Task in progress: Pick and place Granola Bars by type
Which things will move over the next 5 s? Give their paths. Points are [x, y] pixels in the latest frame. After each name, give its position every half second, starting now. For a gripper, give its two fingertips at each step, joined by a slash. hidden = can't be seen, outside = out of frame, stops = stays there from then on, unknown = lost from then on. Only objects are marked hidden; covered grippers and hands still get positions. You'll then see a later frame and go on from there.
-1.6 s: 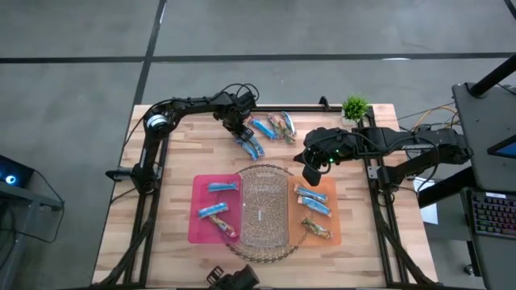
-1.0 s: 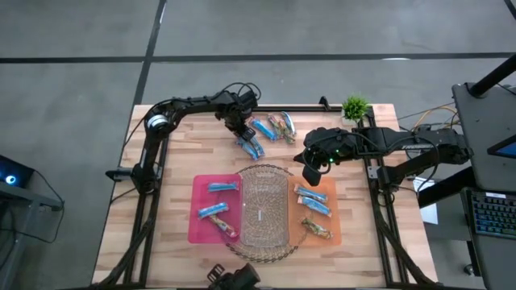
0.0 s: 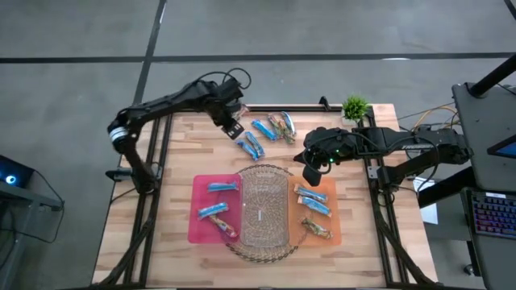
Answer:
green and brown granola bar: [234, 115] [228, 151] [222, 186] [218, 198] stops
robot's left gripper: [230, 127]/[232, 129] [220, 154]/[222, 157] [206, 192]/[206, 196] [208, 199]/[206, 203] [213, 195]/[212, 202] [214, 192]/[212, 200] [216, 196]/[216, 196] [229, 186]/[229, 186] [239, 161]/[239, 161] [236, 159]/[236, 159] [227, 148]/[227, 148]

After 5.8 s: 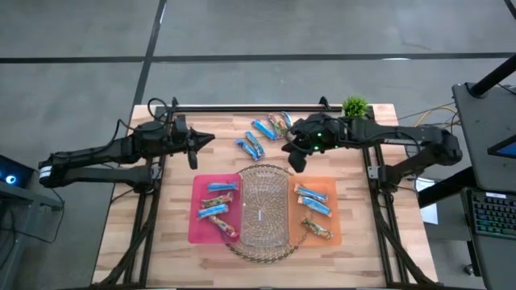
robot's right gripper: [283, 148]/[283, 148] [274, 149]/[274, 149] [280, 124]/[280, 124] [284, 114]/[285, 114] [282, 126]/[286, 123] [282, 118]/[291, 114] [282, 116]/[292, 111] [284, 124]/[294, 119] [287, 125]/[297, 121] stops

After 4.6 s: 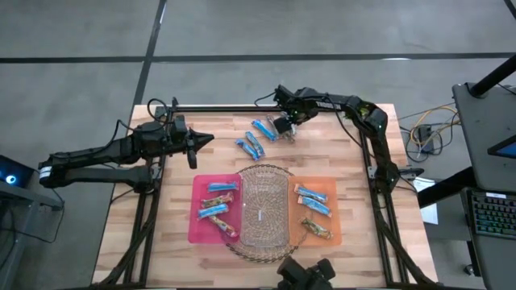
blue and white granola bar: [289, 123] [289, 123] [291, 122] [292, 120] [294, 118] hidden [313, 163] [313, 180] [314, 200] [316, 215] [317, 217]
robot's right gripper: [288, 128]/[297, 123] [289, 128]/[296, 125] [291, 127]/[294, 126] [292, 127]/[294, 126] [295, 121]/[296, 120] [300, 131]/[301, 131] [311, 160]/[312, 159] [321, 182]/[322, 180] [325, 205]/[325, 203] [321, 219]/[322, 218] [322, 220]/[322, 219]

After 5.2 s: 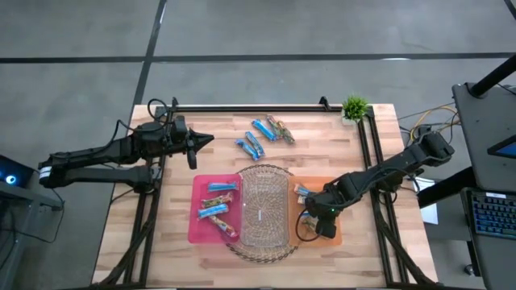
robot's left gripper: [214, 137]/[214, 137] [214, 137]/[214, 137] [214, 137]/[214, 137] [214, 136]/[214, 136] [220, 140]/[220, 140] [226, 129]/[229, 135] [235, 121]/[236, 132] [240, 126]/[239, 137] [245, 135]/[241, 145] [246, 140]/[240, 149] [249, 142]/[244, 150]
robot's right gripper: [321, 221]/[322, 219] [321, 224]/[323, 218] [309, 219]/[311, 211] [304, 184]/[307, 178] [309, 158]/[312, 152] [308, 158]/[311, 152] [308, 161]/[311, 156] [312, 148]/[312, 148] [320, 138]/[320, 138] [319, 141]/[320, 141] [319, 143]/[319, 143]

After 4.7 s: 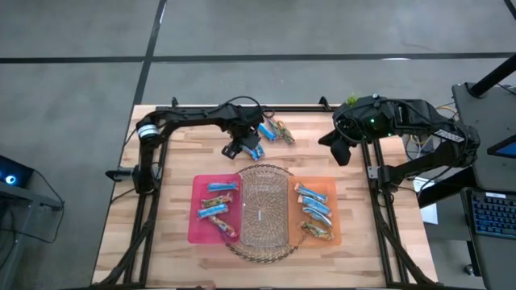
blue granola bar: [248, 149] [248, 149] [248, 149] [248, 149] [248, 149] [248, 149] [249, 148] [249, 147] [258, 143] [267, 138] [272, 154]
robot's left gripper: [248, 142]/[242, 150] [249, 143]/[244, 151] [249, 144]/[243, 152] [247, 146]/[242, 154] [244, 149]/[241, 153] [242, 150]/[241, 152] [243, 149]/[241, 152] [242, 146]/[241, 148] [247, 138]/[245, 140] [263, 129]/[262, 133] [266, 154]/[265, 158]

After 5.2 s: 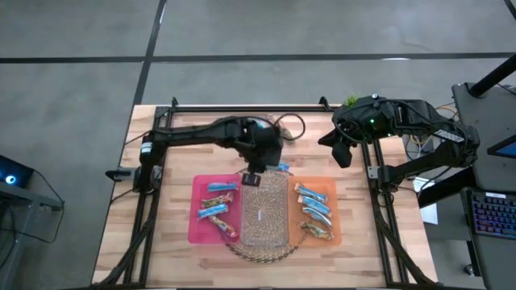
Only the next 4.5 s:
blue granola bar: [272, 166] [266, 183] [265, 189] [263, 195] [262, 200] stops
robot's left gripper: [266, 165]/[265, 168] [261, 184]/[261, 187] [265, 188]/[265, 192] [266, 186]/[265, 193] [265, 176]/[265, 176] [264, 150]/[264, 150] [256, 144]/[256, 144] [242, 142]/[242, 142] [236, 138]/[236, 138] [235, 138]/[235, 138]
robot's right gripper: [319, 142]/[319, 142] [319, 142]/[319, 142] [319, 142]/[319, 142] [319, 142]/[319, 142] [319, 142]/[319, 142] [314, 136]/[314, 136] [300, 129]/[300, 129] [293, 119]/[293, 119] [284, 117]/[286, 116] [277, 120]/[284, 114]

